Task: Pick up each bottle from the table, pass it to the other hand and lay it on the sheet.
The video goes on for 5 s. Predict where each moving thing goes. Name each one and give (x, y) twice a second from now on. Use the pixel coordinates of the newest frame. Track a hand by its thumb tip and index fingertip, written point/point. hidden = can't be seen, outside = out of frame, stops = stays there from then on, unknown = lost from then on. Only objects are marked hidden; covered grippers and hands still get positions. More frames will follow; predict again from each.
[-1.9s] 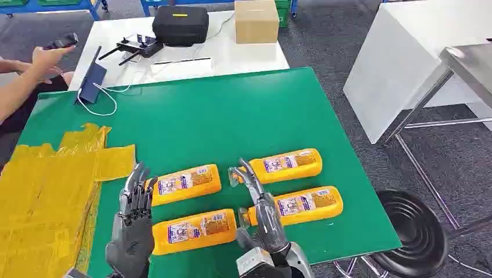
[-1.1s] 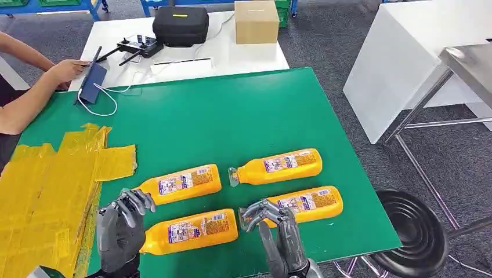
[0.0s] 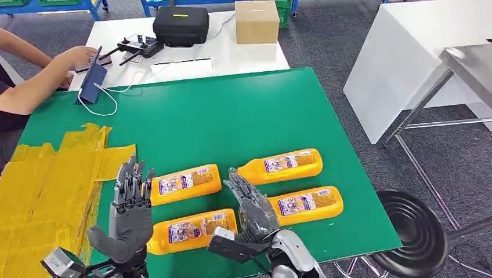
orange detergent bottle: (188, 232) (188, 232) (188, 232) (188, 231) (187, 230) (186, 227) (186, 225) (189, 215) (192, 202) (191, 199) (187, 203)
orange detergent bottle: (294, 207) (294, 207) (294, 207) (294, 206) (293, 206) (293, 210) (298, 217) stops
left robot hand: (91, 230)/(125, 163) (100, 225)/(130, 161) (100, 223)/(131, 161) (102, 220)/(134, 158) (104, 217)/(136, 157) (106, 213)/(135, 156) (75, 215)/(83, 167) (26, 228)/(14, 195) (37, 220)/(8, 198) (69, 225)/(45, 189) (100, 250)/(98, 183)
right robot hand: (223, 233)/(224, 181) (215, 244)/(208, 193) (211, 249)/(202, 197) (212, 249)/(203, 203) (214, 247)/(204, 206) (217, 244)/(204, 206) (218, 248)/(211, 209) (221, 247)/(222, 204) (222, 239)/(229, 194) (221, 237)/(229, 190) (219, 240)/(226, 191)
human hand on the left: (86, 57)/(98, 51) (83, 61)/(90, 58) (83, 61)/(91, 59) (83, 61)/(92, 59) (83, 61)/(92, 58) (82, 59)/(91, 54) (83, 55)/(93, 48) (85, 55)/(97, 48) (86, 55)/(98, 49) (86, 56)/(96, 51) (85, 58)/(95, 53)

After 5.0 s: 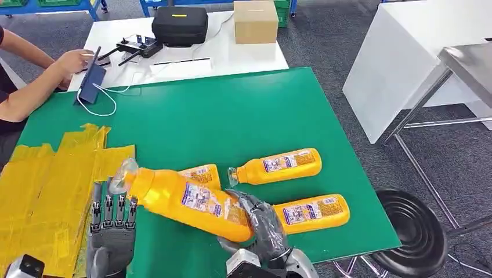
orange detergent bottle: (187, 203) (172, 210) (157, 217) (155, 223) (153, 228) (151, 227) (66, 183) (47, 162) (92, 179) (111, 182) (118, 180)
left robot hand: (100, 250)/(98, 183) (118, 248)/(111, 186) (136, 246)/(125, 190) (145, 241)/(135, 183) (149, 239)/(139, 190) (147, 238)/(137, 196) (95, 181)/(39, 166) (79, 164)/(34, 143) (114, 189)/(106, 154) (128, 192)/(129, 158) (150, 184)/(145, 148)
right robot hand: (219, 240)/(226, 191) (211, 243)/(212, 194) (203, 246)/(198, 197) (201, 252)/(193, 205) (199, 256)/(189, 209) (197, 257)/(187, 208) (212, 223)/(221, 170) (220, 214)/(231, 156) (220, 194)/(228, 147) (207, 183)/(211, 140) (197, 189)/(200, 150)
human hand on the left: (85, 58)/(95, 53) (79, 57)/(86, 56) (74, 56)/(78, 60) (76, 57)/(81, 61) (78, 59)/(84, 62) (80, 60)/(85, 64) (81, 60)/(87, 64) (81, 60)/(88, 63) (83, 61)/(90, 62) stops

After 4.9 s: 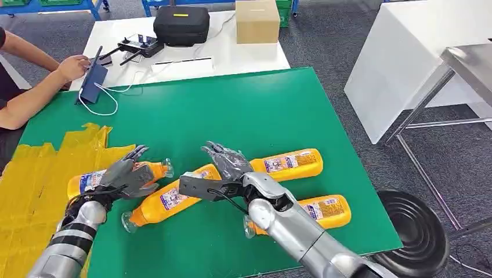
orange detergent bottle: (118, 180) (118, 180) (118, 180) (118, 180) (118, 180) (118, 180) (118, 180) (115, 177) (114, 168) (114, 163) (114, 163)
orange detergent bottle: (173, 196) (171, 194) (171, 195) (171, 195) (171, 196) (170, 198) (172, 201) (175, 188) (172, 165) (174, 150) (159, 153)
left robot hand: (155, 186)/(146, 147) (127, 178)/(141, 149) (124, 178)/(142, 145) (122, 178)/(144, 141) (124, 180)/(150, 141) (128, 181)/(154, 142) (129, 181)/(157, 141) (120, 186)/(146, 141) outside (17, 195)/(38, 144) (54, 204)/(59, 154)
right robot hand: (198, 188)/(201, 148) (194, 194)/(195, 157) (196, 195)/(194, 159) (199, 197)/(193, 162) (200, 199)/(194, 167) (203, 202)/(198, 173) (206, 204)/(201, 179) (210, 197)/(207, 171) (207, 192)/(206, 159) (208, 185)/(208, 150) (200, 186)/(198, 150)
human hand on the left: (83, 61)/(91, 61) (83, 60)/(90, 59) (82, 59)/(89, 55) (82, 58)/(90, 50) (85, 55)/(93, 42) (85, 56)/(94, 43) (82, 58)/(90, 46) (79, 57)/(86, 56) (77, 55)/(84, 60) (76, 53)/(82, 58) (73, 50)/(80, 56)

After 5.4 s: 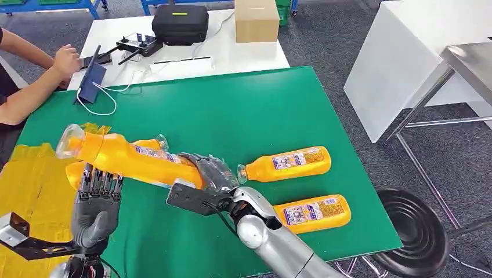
orange detergent bottle: (114, 163) (114, 163) (113, 162) (94, 149) (60, 105) (107, 88) (129, 81) stops
orange detergent bottle: (135, 161) (117, 178) (110, 190) (109, 194) (98, 189) (73, 190) (76, 214) (89, 219) (91, 217) (98, 226) (105, 239)
left robot hand: (103, 215)/(87, 166) (110, 210)/(94, 154) (113, 207)/(99, 153) (115, 205)/(104, 166) (113, 199)/(93, 165) (99, 202)/(78, 169) (97, 226)/(93, 191) (110, 228)/(109, 191) (124, 226)/(117, 180) (138, 228)/(122, 177) (140, 223)/(121, 168)
right robot hand: (186, 192)/(179, 154) (174, 206)/(165, 167) (167, 217)/(159, 177) (165, 220)/(157, 181) (180, 218)/(173, 174) (216, 222)/(214, 164) (262, 248)/(259, 184) (304, 261)/(294, 202) (323, 248)/(313, 197) (325, 236)/(321, 196) (330, 233)/(327, 200)
human hand on the left: (71, 48)/(79, 54) (55, 40)/(68, 48) (61, 114)/(74, 119) (63, 160)/(83, 160) (58, 121)/(84, 131) (108, 99)/(125, 104) (100, 76)/(113, 77) (68, 53)/(78, 55) (80, 57)/(92, 58) (84, 52)/(94, 50) (89, 52)/(98, 48)

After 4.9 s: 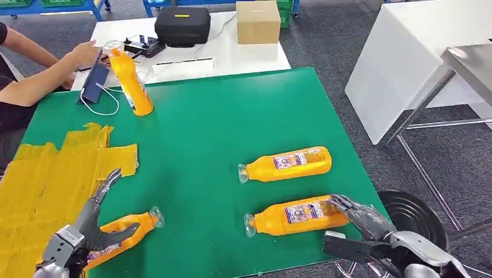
orange detergent bottle: (129, 81) (129, 81) (127, 84) (120, 91) (120, 87) (122, 84) stops
orange detergent bottle: (108, 241) (95, 231) (95, 239) (89, 246) (87, 243) (89, 237) (89, 236) (89, 240) (75, 248) hidden (35, 84)
orange detergent bottle: (301, 215) (306, 212) (302, 212) (283, 203) (262, 203) (251, 190) (245, 188) (190, 188) (163, 187) (143, 192) (128, 198)
orange detergent bottle: (287, 164) (287, 164) (283, 164) (274, 165) (276, 166) (280, 165) stops
left robot hand: (138, 225)/(120, 170) (145, 215)/(127, 159) (150, 211)/(133, 155) (151, 201)/(134, 144) (136, 219)/(120, 158) (108, 238)/(95, 176) (92, 250)/(81, 184) (138, 239)/(122, 181) (148, 233)/(123, 183) (146, 225)/(133, 167) (150, 221)/(146, 167)
right robot hand: (329, 233)/(326, 201) (335, 230)/(332, 197) (331, 230)/(326, 197) (307, 220)/(308, 187) (290, 230)/(288, 197) (274, 227)/(275, 186) (267, 229)/(269, 185) (225, 229)/(223, 187) (200, 227)/(199, 186) (184, 229)/(181, 189) (173, 234)/(167, 193)
human hand on the left: (91, 51)/(100, 46) (83, 55)/(92, 57) (83, 58)/(92, 59) (75, 66)/(83, 71) (65, 65)/(71, 70) (65, 61)/(71, 66) (65, 60)/(71, 64) (52, 112)/(55, 121) (50, 211)/(46, 231) outside (45, 98)/(62, 103)
human hand on the right: (65, 86)/(73, 80) (63, 88)/(71, 81) (60, 90)/(68, 84) (52, 98)/(61, 93) (52, 95)/(61, 90) (55, 91)/(63, 87) (55, 91)/(63, 86) (54, 88)/(63, 86) stops

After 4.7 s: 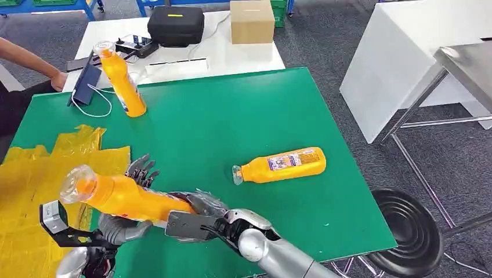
orange detergent bottle: hidden (35, 84) (90, 95) (102, 97) stops
orange detergent bottle: (129, 199) (128, 197) (135, 201) (99, 190) (92, 204) (101, 192) (107, 182) (112, 174) stops
left robot hand: (149, 222)/(145, 157) (151, 220)/(148, 174) (158, 222)/(146, 179) (109, 205)/(98, 171) (104, 212)/(100, 184) (110, 206)/(110, 168) (124, 199)/(116, 154) (139, 193)/(120, 143) (145, 190)/(121, 137) (145, 190)/(120, 134) (148, 185)/(124, 130)
right robot hand: (175, 234)/(169, 194) (172, 233)/(166, 192) (175, 231)/(176, 188) (232, 205)/(236, 156) (286, 192)/(289, 148) (305, 189)/(309, 144) (309, 190)/(311, 145) (311, 191)/(311, 148) (309, 187)/(307, 145) (303, 179)/(301, 138) (301, 184)/(294, 148)
human hand on the left: outside (45, 98)/(62, 103) (82, 103)/(97, 112) (53, 47)/(64, 52) (67, 52)/(76, 57) (75, 59)/(84, 63) (76, 59)/(85, 61) (77, 57)/(86, 57) (78, 55)/(88, 53) (80, 55)/(91, 50) (81, 55)/(93, 50)

